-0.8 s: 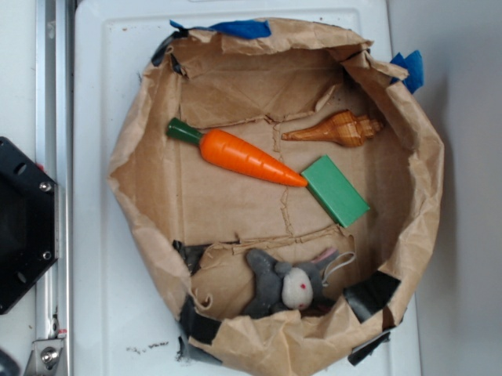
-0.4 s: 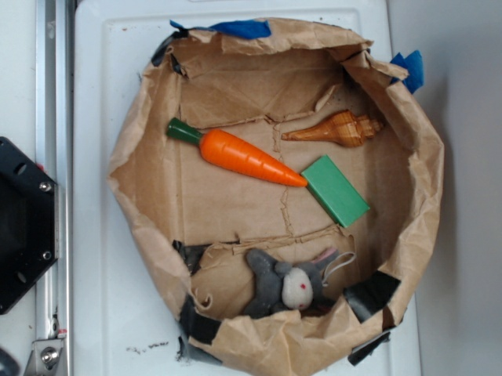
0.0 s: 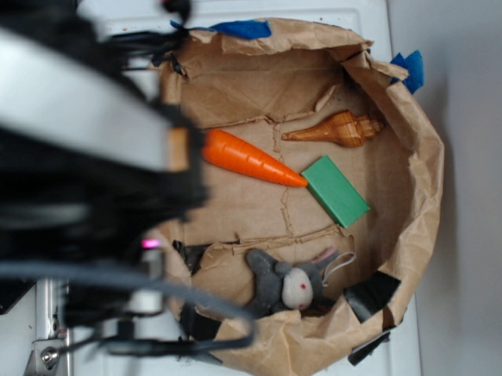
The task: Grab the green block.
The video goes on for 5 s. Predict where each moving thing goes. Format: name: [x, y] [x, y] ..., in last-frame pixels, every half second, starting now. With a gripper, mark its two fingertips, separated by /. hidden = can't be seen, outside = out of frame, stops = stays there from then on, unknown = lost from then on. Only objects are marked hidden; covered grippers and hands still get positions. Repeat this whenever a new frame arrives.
robot's right gripper: [153, 142]/[148, 267] [291, 156]/[251, 250] [283, 153]/[245, 227] [323, 153]/[288, 219] [340, 189]/[299, 248] [347, 196]/[303, 252] [349, 165]/[306, 222] [359, 152]/[316, 210] [361, 155]/[320, 211] [351, 180]/[313, 231] [350, 182]/[322, 222]

